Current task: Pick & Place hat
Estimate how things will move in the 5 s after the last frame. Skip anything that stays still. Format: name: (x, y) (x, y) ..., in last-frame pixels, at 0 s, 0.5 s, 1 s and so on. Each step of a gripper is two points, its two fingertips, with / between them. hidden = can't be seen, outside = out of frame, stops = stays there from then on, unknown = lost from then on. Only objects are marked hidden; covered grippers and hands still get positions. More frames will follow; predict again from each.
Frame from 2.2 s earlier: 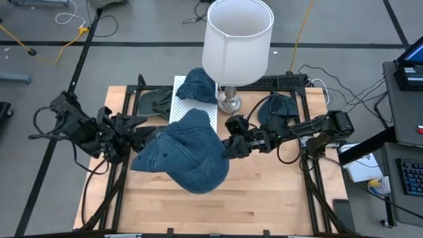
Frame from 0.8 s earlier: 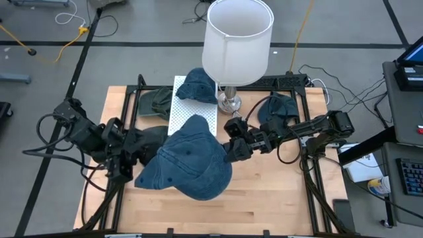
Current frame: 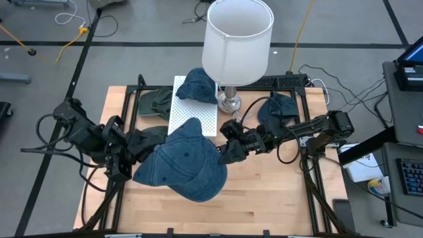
blue denim cap: (184, 161) (180, 156) (169, 149) (153, 127) (159, 99) (159, 78) (163, 64) (171, 62) (177, 64) (181, 67) (184, 71)
robot's left gripper: (164, 142)/(164, 142) (152, 127)/(153, 127) (152, 123)/(152, 123) (146, 98)/(146, 98) (152, 67)/(152, 67) (157, 47)/(157, 47) (157, 37)/(157, 37) (166, 37)/(166, 37) (164, 38)/(164, 38) (175, 41)/(175, 41) (179, 54)/(179, 54)
robot's right gripper: (218, 162)/(218, 162) (216, 159)/(212, 160) (213, 154)/(200, 157) (208, 163)/(200, 167) (226, 162)/(210, 169) (241, 154)/(221, 166) (238, 153)/(217, 162) (237, 154)/(216, 163) stops

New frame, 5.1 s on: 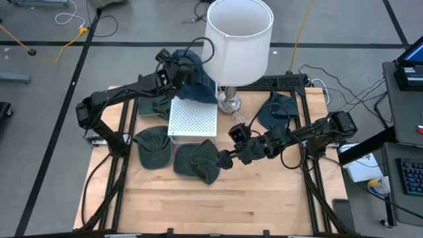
blue denim cap: (184, 71) (187, 77) (188, 83) (191, 89) (191, 90) (192, 93) (192, 96) (190, 99) stops
dark blue cap: (198, 87) (198, 88) (199, 90) (202, 92) (202, 93) (203, 95) (204, 97) (204, 100) stops
robot's left gripper: (180, 56)/(180, 56) (182, 65)/(182, 65) (184, 77)/(184, 77) (188, 85)/(189, 86) (187, 84)/(192, 89) (183, 90)/(187, 99) (179, 88)/(183, 96) (178, 90)/(182, 101) (177, 99)/(178, 110) (173, 95)/(174, 105) (175, 95)/(177, 104)
robot's right gripper: (238, 157)/(217, 165) (229, 163)/(212, 170) (226, 167)/(211, 174) (223, 170)/(209, 175) (223, 170)/(209, 175) (223, 170)/(209, 175) (224, 172)/(210, 177) (225, 173)/(211, 178) (226, 176)/(212, 180) (202, 158)/(197, 153) (207, 120)/(208, 124)

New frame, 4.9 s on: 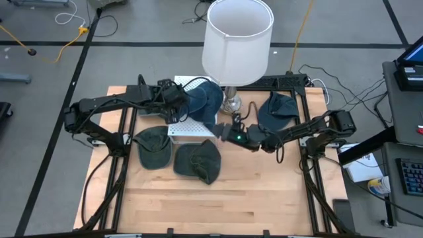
blue denim cap: (188, 100) (191, 101) (191, 102) (191, 102) (190, 102) (187, 103) (185, 104) (184, 105) (183, 106) (182, 107) (179, 107)
robot's left gripper: (174, 96)/(175, 105) (179, 95)/(181, 104) (180, 96)/(182, 104) (180, 97)/(182, 106) (173, 101)/(174, 110) (160, 103)/(162, 111) (168, 106)/(166, 113) (166, 92)/(162, 104) (169, 87)/(167, 98) (174, 95)/(173, 103) (173, 99)/(173, 99)
robot's right gripper: (204, 124)/(205, 127) (208, 110)/(211, 116) (194, 108)/(197, 115) (195, 104)/(196, 109) (196, 106)/(196, 106) (196, 105)/(196, 106) (193, 108)/(194, 108) (193, 108)/(193, 109) (192, 109)/(192, 109) (192, 108)/(192, 108) (188, 110)/(189, 111)

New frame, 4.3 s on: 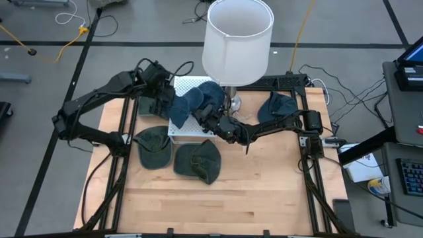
blue denim cap: (182, 106) (180, 107) (178, 107) (176, 108) (176, 108) (176, 108) (175, 107) (171, 106) (168, 105) stops
dark blue cap: (208, 100) (207, 101) (207, 101) (207, 101) (206, 101) (206, 101) (206, 101) (204, 102) (203, 102) (202, 104) (197, 106)
robot's left gripper: (172, 91)/(170, 100) (173, 99)/(173, 99) (170, 99)/(170, 99) (166, 100)/(166, 100) (166, 100)/(166, 100) (166, 100)/(166, 100) (167, 101)/(167, 101) (162, 94)/(162, 95) stops
robot's right gripper: (192, 109)/(192, 109) (190, 110)/(190, 110) (186, 114)/(187, 116) (210, 110)/(216, 111) (230, 107)/(234, 109) (227, 108)/(231, 110) (226, 104)/(229, 107) (215, 98)/(219, 100) (216, 102)/(221, 104) (215, 104)/(220, 106) (209, 106)/(214, 106)

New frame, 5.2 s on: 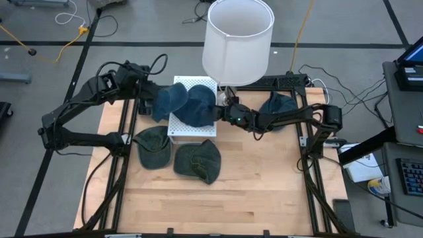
blue denim cap: (168, 102) (169, 102) (169, 102) (169, 102) (169, 102) (169, 102) (169, 102) (169, 101) (169, 99) (177, 91) (184, 89)
dark blue cap: (196, 107) (196, 107) (196, 107) (196, 107) (196, 104) (196, 98) stops
robot's left gripper: (159, 90)/(159, 90) (161, 90)/(161, 90) (161, 90)/(161, 90) (160, 91)/(160, 91) (160, 91)/(160, 91) (160, 91)/(160, 91) (161, 91)/(161, 91) (160, 89)/(160, 89) (159, 88)/(159, 88) (167, 80)/(167, 80) (179, 79)/(179, 79)
robot's right gripper: (209, 106)/(213, 106) (203, 123)/(207, 117) (202, 135)/(203, 127) (192, 132)/(192, 124) (194, 116)/(195, 109) (195, 109)/(196, 102) (191, 108)/(192, 101) (189, 111)/(191, 103) (213, 127)/(216, 120) (225, 127)/(229, 120) (230, 125)/(233, 118)

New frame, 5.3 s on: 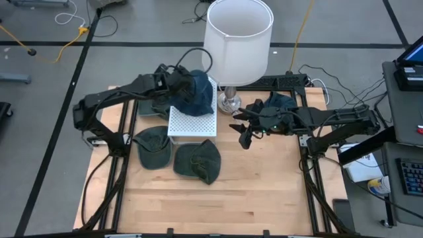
robot's left gripper: (182, 79)/(182, 79) (189, 83)/(189, 84) (184, 80)/(189, 84) (180, 73)/(186, 83) (186, 66)/(189, 75) (191, 83)/(192, 89) (191, 93)/(192, 99) (188, 86)/(190, 91) (188, 103)/(189, 108) (174, 104)/(175, 108) (168, 102)/(169, 107)
robot's right gripper: (230, 125)/(233, 118) (229, 125)/(233, 118) (228, 127)/(232, 120) (224, 131)/(227, 124) (221, 133)/(224, 126) (220, 131)/(222, 124) (219, 131)/(222, 123) (216, 125)/(219, 117) (203, 125)/(208, 118) (204, 112)/(210, 107) (206, 106)/(211, 102)

